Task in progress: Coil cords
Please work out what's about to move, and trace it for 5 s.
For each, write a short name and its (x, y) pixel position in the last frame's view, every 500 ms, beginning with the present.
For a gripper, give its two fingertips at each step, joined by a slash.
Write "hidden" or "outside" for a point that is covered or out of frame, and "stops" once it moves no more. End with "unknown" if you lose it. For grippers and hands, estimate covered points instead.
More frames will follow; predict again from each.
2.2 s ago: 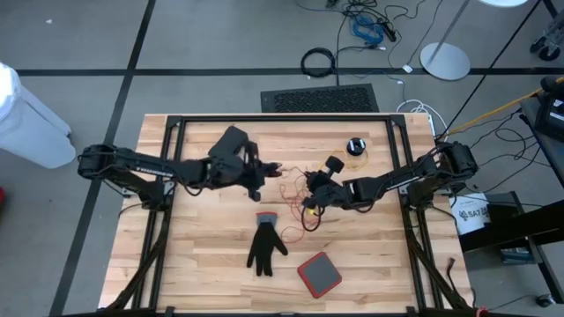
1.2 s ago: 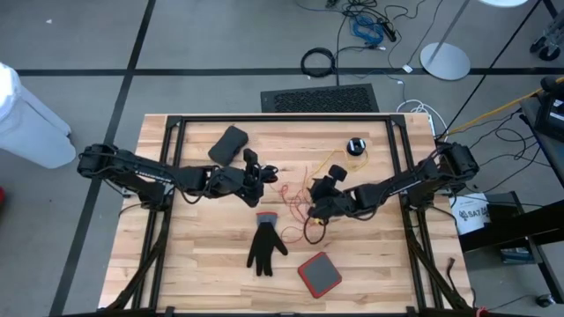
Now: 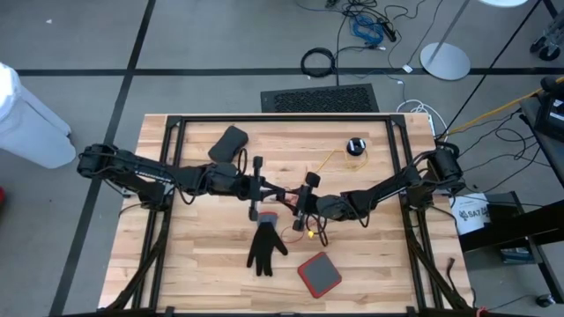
round black spool of red cord: (282, 195) (281, 191) (278, 172) (287, 165) (279, 168) (270, 170) (267, 173) (265, 176) (259, 181) (257, 189) (256, 194)
robot's left gripper: (284, 190)/(284, 190) (281, 187)/(281, 187) (282, 163)/(282, 164) (292, 160)/(292, 160) (282, 168)/(282, 168) (272, 161)/(272, 161) (263, 162)/(263, 162) (266, 166)/(266, 166) (259, 174)/(259, 174) (261, 184)/(261, 188) (258, 195)/(258, 202)
robot's right gripper: (280, 199)/(283, 191) (287, 188)/(287, 188) (283, 194)/(283, 194) (290, 185)/(290, 185) (304, 178)/(304, 178) (301, 190)/(301, 188) (300, 206)/(302, 197) (303, 209)/(305, 201) (304, 203)/(306, 194) (306, 199)/(309, 190) (308, 199)/(311, 190)

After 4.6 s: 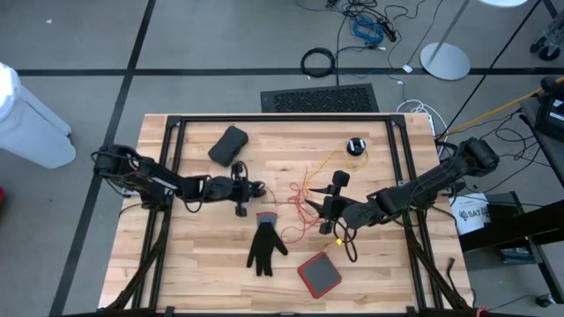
robot's left gripper: (260, 185)/(260, 191) (258, 197)/(258, 205) (255, 196)/(256, 204) (234, 181)/(237, 190) (207, 163)/(212, 171) (194, 152)/(200, 159) (192, 148)/(199, 155) (199, 154)/(204, 161) (215, 183)/(216, 192) (229, 207)/(229, 217) (235, 213)/(235, 223)
robot's right gripper: (306, 199)/(309, 190) (309, 199)/(312, 190) (322, 193)/(325, 185) (337, 185)/(341, 177) (350, 191)/(353, 182) (350, 170)/(355, 162) (339, 168)/(344, 159) (322, 201)/(323, 189) (319, 231)/(316, 219) (310, 240)/(307, 229) (307, 251)/(304, 241)

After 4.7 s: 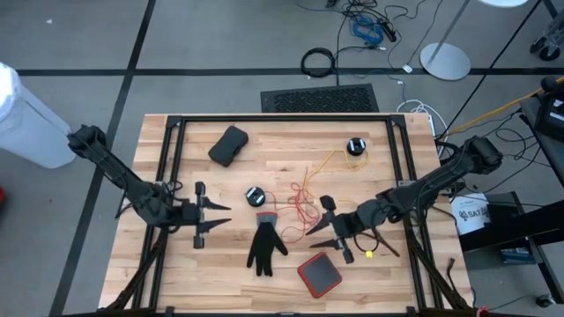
robot's left gripper: (232, 210)/(232, 220) (237, 210)/(238, 220) (240, 198)/(241, 208) (239, 188)/(242, 197) (239, 177)/(242, 185) stops
robot's right gripper: (310, 246)/(306, 236) (305, 252)/(302, 242) (292, 246)/(289, 236) (284, 227)/(282, 217) (280, 210)/(279, 200) (279, 187)/(281, 177) (291, 153)/(297, 145) (293, 161)/(299, 153) (288, 179)/(292, 169) (308, 162)/(316, 152) (315, 140)/(324, 134)

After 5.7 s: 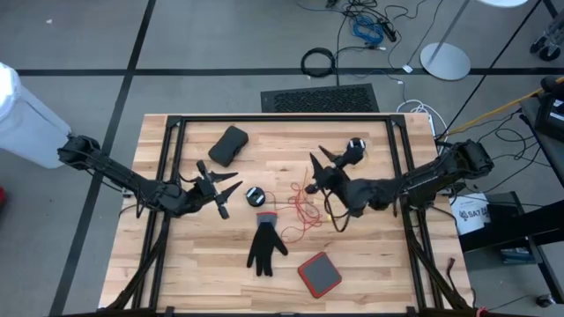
robot's left gripper: (239, 173)/(243, 181) (239, 173)/(243, 181) (239, 173)/(243, 181) (239, 173)/(243, 181) (240, 174)/(244, 183) (240, 159)/(244, 167) (241, 141)/(246, 149) (245, 144)/(249, 152) (245, 155)/(248, 162) (251, 181)/(251, 189) (255, 160)/(256, 170)
robot's right gripper: (311, 153)/(319, 147) (285, 192)/(287, 182) (288, 218)/(286, 208) (298, 224)/(296, 215) (307, 201)/(307, 191) (312, 172)/(315, 161) (308, 171)/(310, 160) (287, 174)/(289, 166) (283, 185)/(285, 176) stops

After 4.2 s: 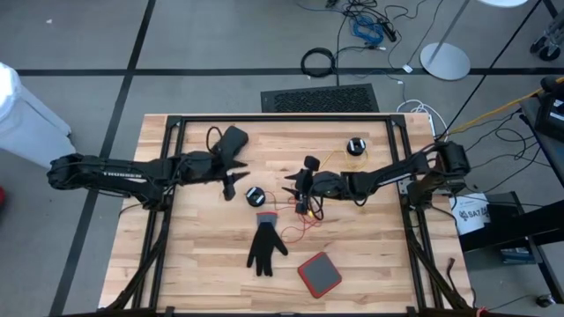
robot's left gripper: (247, 165)/(250, 173) (255, 176)/(255, 185) (254, 152)/(256, 163) (235, 155)/(238, 164) (232, 180)/(233, 188) (255, 181)/(256, 190) (247, 143)/(252, 151) (218, 105)/(226, 110) (246, 118)/(252, 126) (249, 158)/(251, 166) (244, 181)/(245, 188)

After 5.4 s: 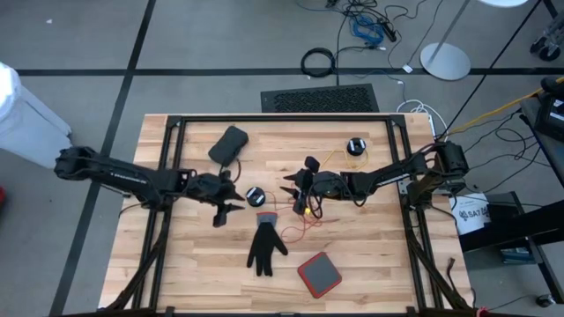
round black spool of red cord: (256, 196) (256, 196) (256, 195) (257, 193) (259, 184) (261, 184) (265, 203) (268, 205) (269, 205) (270, 205) (269, 193)
robot's left gripper: (244, 201)/(243, 209) (252, 201)/(251, 208) (254, 196)/(254, 203) (258, 191)/(258, 198) (257, 182)/(258, 188) (258, 184)/(258, 184) (262, 199)/(262, 199) (264, 203)/(264, 203) (265, 202)/(265, 203) (268, 199)/(268, 200) (268, 190)/(268, 190)
robot's right gripper: (281, 186)/(284, 178) (280, 196)/(282, 188) (276, 196)/(278, 188) (276, 195)/(278, 188) (276, 195)/(278, 188) (279, 196)/(280, 188) (276, 197)/(277, 188) (275, 200)/(275, 196) (274, 198)/(274, 198) (274, 199)/(274, 199) (274, 197)/(274, 192)

